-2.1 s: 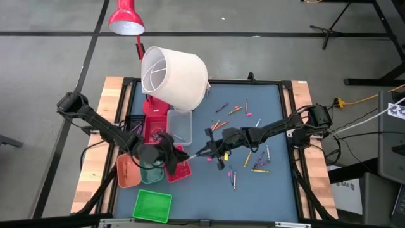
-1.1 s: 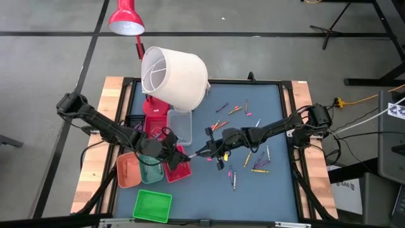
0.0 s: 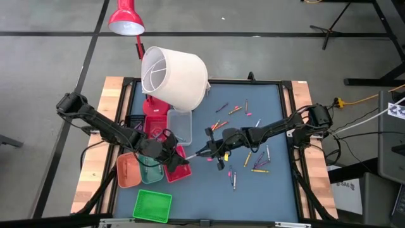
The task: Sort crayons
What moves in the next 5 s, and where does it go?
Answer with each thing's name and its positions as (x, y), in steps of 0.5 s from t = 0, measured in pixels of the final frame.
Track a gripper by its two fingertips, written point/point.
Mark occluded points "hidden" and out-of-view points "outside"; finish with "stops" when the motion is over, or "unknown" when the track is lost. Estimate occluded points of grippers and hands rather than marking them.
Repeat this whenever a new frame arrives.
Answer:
white crayon: (192, 156) (192, 156) (192, 158) (184, 171) (167, 188) (153, 184) (149, 175) (151, 174) stops
robot's left gripper: (188, 162)/(189, 162) (189, 161)/(189, 162) (189, 161)/(189, 161) (181, 176)/(181, 177) (155, 191)/(155, 192) (151, 188)/(151, 188) (149, 169)/(149, 169) (150, 164)/(151, 166) (163, 154)/(164, 156) (173, 146)/(174, 149) (174, 146)/(175, 149)
robot's right gripper: (197, 154)/(196, 153) (197, 154)/(196, 153) (197, 156)/(196, 151) (201, 158)/(199, 152) (206, 159)/(204, 153) (206, 159)/(204, 153) (206, 159)/(204, 153) (206, 159)/(204, 153) (210, 165)/(208, 159) (222, 180)/(220, 175) (233, 195)/(233, 190)

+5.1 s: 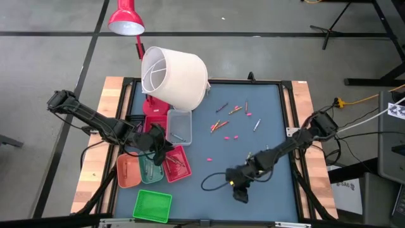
robot's right gripper: (234, 197)/(234, 191) (233, 194)/(237, 191) (233, 186)/(237, 183) (236, 182)/(241, 180) (235, 178)/(240, 177) (234, 172)/(239, 171) (237, 172)/(237, 172) (235, 173)/(236, 172) (231, 168)/(232, 167) (214, 161)/(214, 160) (193, 157)/(194, 155)

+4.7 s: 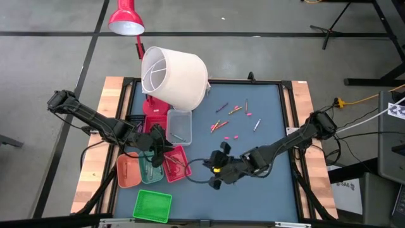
white crayon: hidden hidden hidden hidden hidden (180, 142) (180, 143) (178, 154) hidden hidden hidden
robot's left gripper: (174, 146)/(174, 149) (180, 150)/(179, 154) (183, 149)/(183, 153) (184, 148)/(183, 152) (184, 147)/(183, 151) (185, 143)/(184, 148) (185, 145)/(185, 146) (183, 149)/(183, 150) (158, 168)/(157, 168) (150, 163)/(150, 163) (150, 161)/(151, 164)
robot's right gripper: (204, 163)/(204, 162) (188, 151)/(188, 150) (181, 147)/(181, 145) (180, 145)/(181, 144) (180, 143)/(180, 141) (180, 141)/(180, 139) (180, 142)/(180, 140) (182, 148)/(183, 143) (201, 158)/(202, 152) (207, 161)/(209, 155) (218, 171)/(221, 166)

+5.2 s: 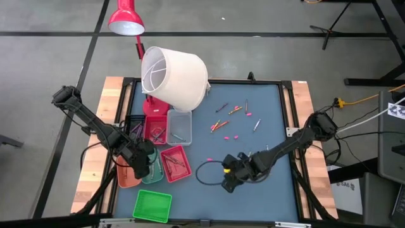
robot's left gripper: (151, 161)/(151, 165) (151, 162)/(152, 165) (151, 162)/(152, 165) (151, 162)/(152, 165) (158, 157)/(158, 160) (167, 157)/(167, 160) (170, 155)/(170, 159) (172, 154)/(172, 158) (177, 148)/(177, 152) (188, 148)/(189, 151) (190, 150)/(190, 154)
robot's right gripper: (225, 176)/(228, 171) (229, 176)/(233, 172) (229, 175)/(233, 171) (230, 177)/(233, 173) (231, 176)/(233, 173) (232, 174)/(232, 174) (231, 173)/(231, 173) (223, 165)/(224, 164) (199, 154)/(199, 153) (190, 148)/(190, 148) (191, 152)/(191, 151)

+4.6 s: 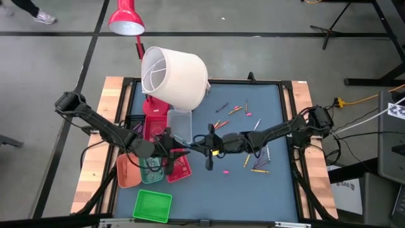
purple crayon: hidden (190, 155) (190, 156) (190, 158) (190, 157) (188, 155) (184, 153) (170, 146) hidden hidden hidden
robot's left gripper: (190, 148)/(190, 151) (189, 151)/(190, 155) (189, 153)/(189, 157) (187, 154)/(187, 158) (191, 151)/(191, 155) (191, 153)/(191, 153) (189, 152)/(189, 153) (168, 145)/(168, 145) (155, 133)/(155, 134) (154, 122)/(155, 122) (154, 120)/(155, 121)
robot's right gripper: (190, 148)/(190, 148) (192, 153)/(192, 152) (194, 157)/(194, 156) (194, 159)/(194, 158) (192, 157)/(192, 156) (192, 156)/(192, 155) (194, 161)/(194, 155) (203, 162)/(203, 156) (203, 162)/(203, 156) (204, 162)/(204, 156) (206, 159)/(206, 153)

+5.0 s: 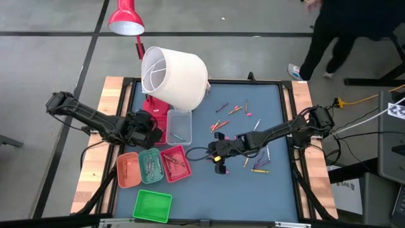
red crayon: (221, 125) hidden (221, 125) (221, 125) (221, 126) (220, 127) (220, 130) (219, 139) (208, 153) (200, 153) (194, 149)
robot's left gripper: (154, 120)/(155, 121) (154, 120)/(157, 122) (154, 120)/(157, 122) (155, 120)/(158, 122) (158, 121)/(161, 123) (165, 129)/(168, 131) (171, 136)/(173, 139) (179, 140)/(181, 143) (183, 146)/(184, 150) (183, 156)/(183, 160) (189, 148)/(190, 153)
robot's right gripper: (206, 159)/(206, 153) (217, 138)/(218, 132) (223, 123)/(223, 118) (226, 126)/(226, 121) (227, 126)/(227, 125) (227, 128)/(227, 127) (225, 133)/(225, 132) (224, 141)/(224, 141) (214, 154)/(214, 154) (196, 155)/(196, 155) (193, 152)/(193, 151)

